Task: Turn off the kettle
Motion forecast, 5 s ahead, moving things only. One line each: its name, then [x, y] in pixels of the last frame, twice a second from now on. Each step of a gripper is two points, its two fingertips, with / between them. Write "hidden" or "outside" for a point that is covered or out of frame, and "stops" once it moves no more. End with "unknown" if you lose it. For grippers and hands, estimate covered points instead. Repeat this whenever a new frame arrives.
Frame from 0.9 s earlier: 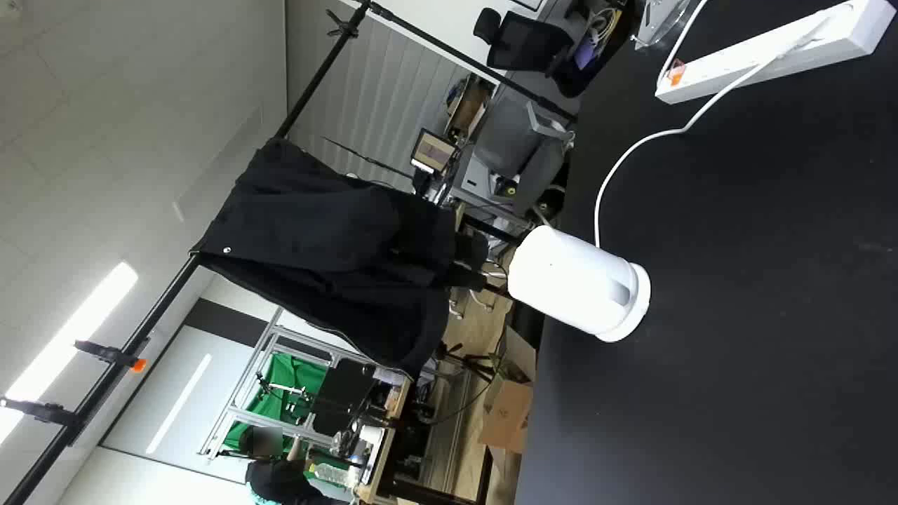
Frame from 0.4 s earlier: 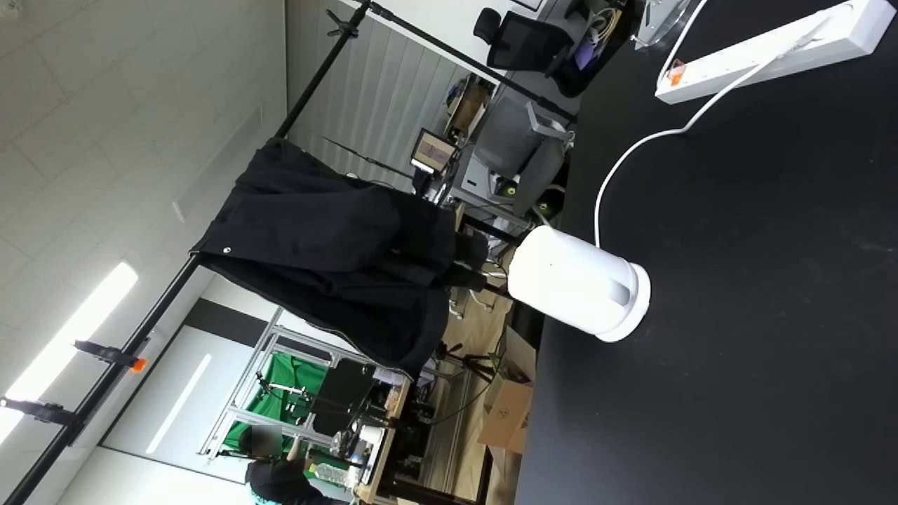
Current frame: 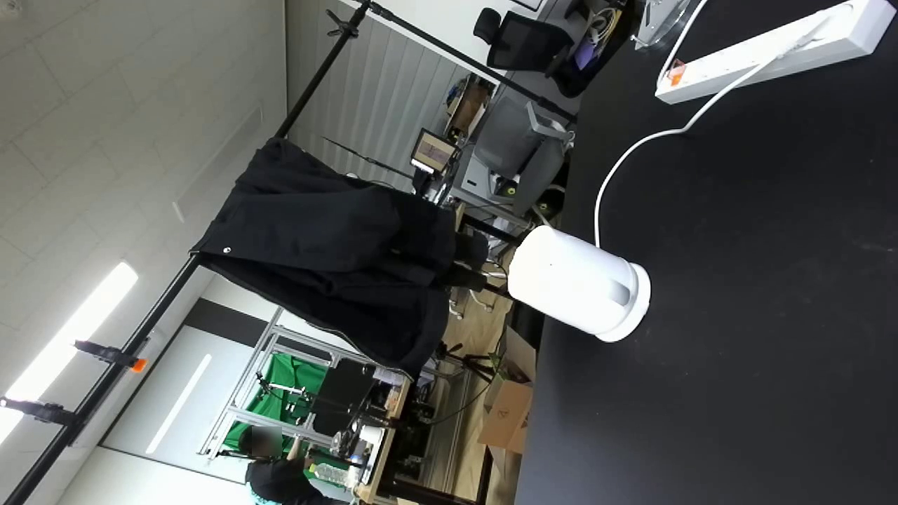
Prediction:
black robot gripper: outside outside outside outside outside [496, 116]/[501, 109] [497, 145]/[502, 138] [498, 174]/[503, 167] [507, 211]/[512, 204] [533, 244]/[539, 236] [547, 255]/[553, 247]

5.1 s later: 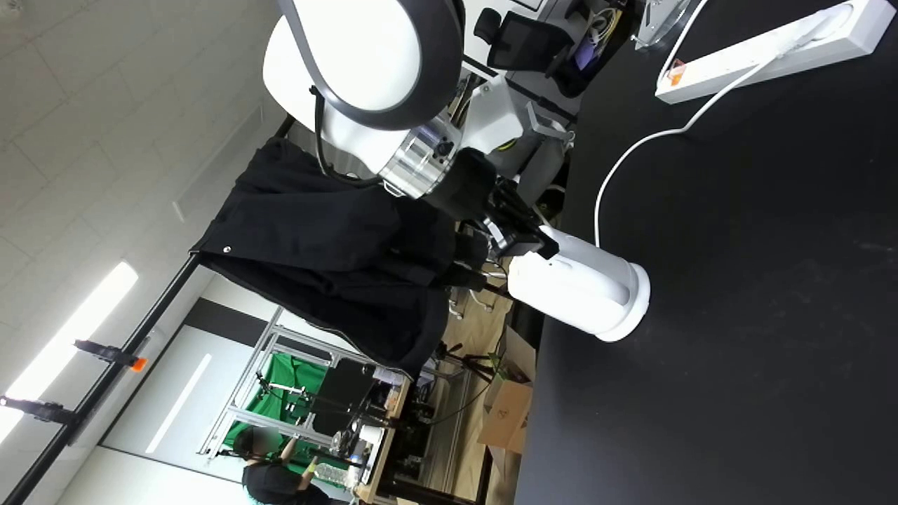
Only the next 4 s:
black robot gripper: [550, 257]/[556, 248] [557, 263]/[564, 255] [560, 268]/[567, 260] [562, 271]/[569, 263] [565, 273]/[572, 266] [561, 274]/[568, 267] [529, 273]/[535, 265] [482, 266]/[488, 259] [473, 256]/[479, 247]

